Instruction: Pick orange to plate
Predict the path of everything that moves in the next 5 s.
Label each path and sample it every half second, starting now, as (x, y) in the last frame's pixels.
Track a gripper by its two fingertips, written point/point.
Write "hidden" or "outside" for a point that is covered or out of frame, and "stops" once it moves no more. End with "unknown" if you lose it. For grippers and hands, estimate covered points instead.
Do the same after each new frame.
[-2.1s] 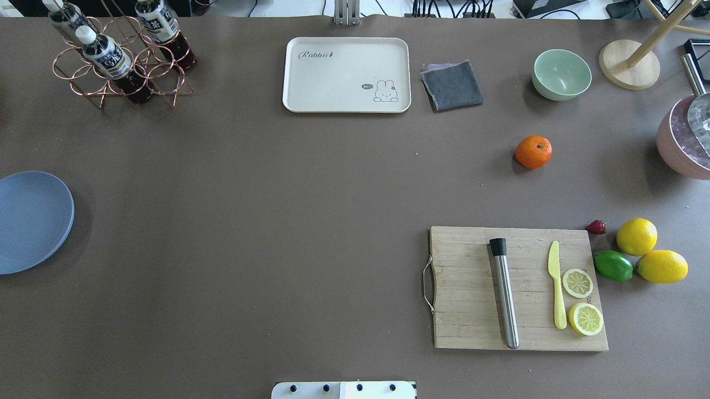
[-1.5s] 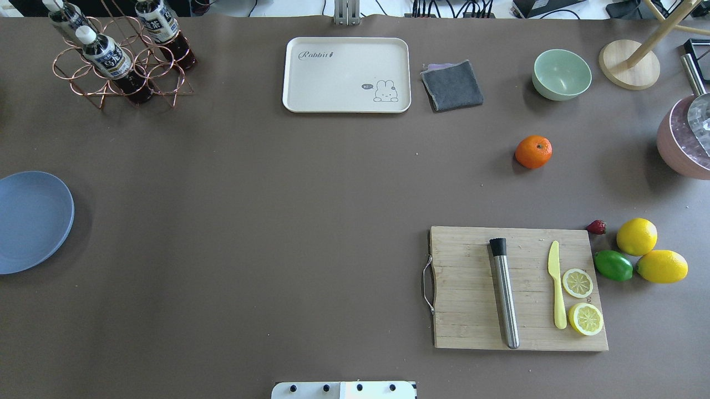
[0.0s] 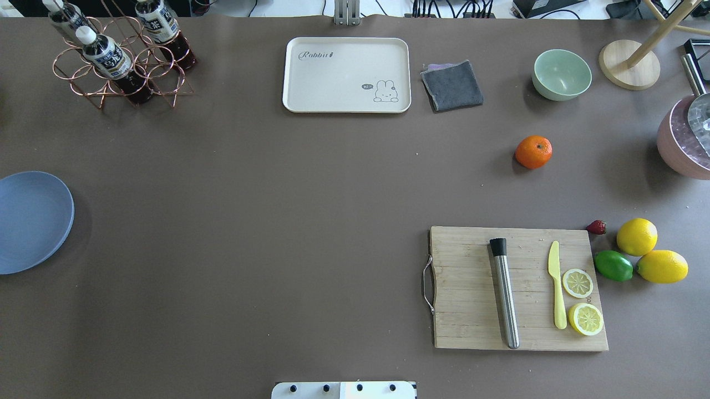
blue plate: (19, 222) (19, 222) (19, 222) (22, 219) (39, 207) (55, 195) (108, 162) (231, 161) (325, 185) (333, 194) (335, 196)
robot's left gripper: outside outside outside outside outside outside (57, 160)/(58, 160) (187, 161)/(188, 161) (274, 191)/(275, 191) (275, 193)/(281, 192) (154, 159)/(189, 159)
robot's right gripper: outside outside (705, 162)/outside (705, 162)/outside (705, 162)/outside (705, 162)/outside (702, 161)/outside (698, 160)/outside (696, 161)/outside (686, 157)/outside (608, 136)/(649, 134)

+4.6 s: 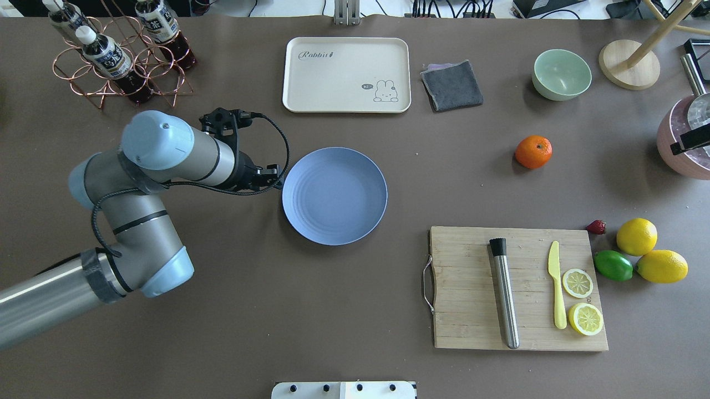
orange: (534, 152) (534, 152) (534, 152) (534, 152) (534, 152) (534, 152) (532, 151) (497, 147) (418, 159) (350, 186) (330, 195)
robot's left gripper: (258, 187)/(274, 185) (100, 149)/(135, 152) outside outside outside outside outside stops
robot's right gripper: (674, 150)/outside (576, 137)/(618, 137) (517, 137)/(559, 136) (517, 141)/(556, 137) (521, 146)/(559, 142) (518, 150)/(555, 147) (515, 154)/(549, 151) (492, 141)/(524, 142) (401, 156)/(434, 163) (323, 186)/(355, 196) (312, 193)/(343, 203)

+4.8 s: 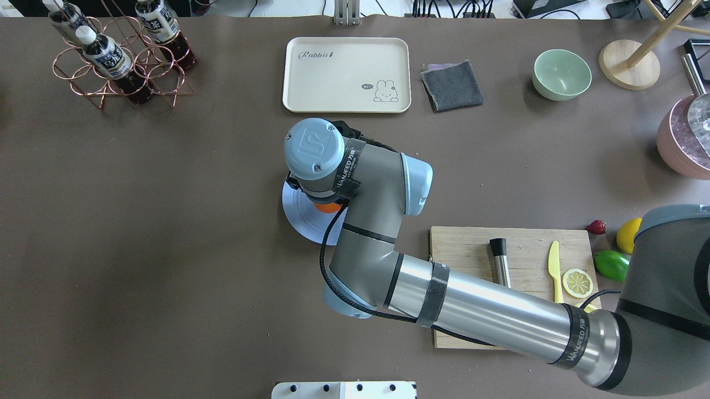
robot's right gripper: (313, 192)/(344, 202) (315, 193)/(346, 202) (319, 178)/(359, 187) (377, 121)/(420, 130) (577, 83)/(628, 78) outside outside outside stops

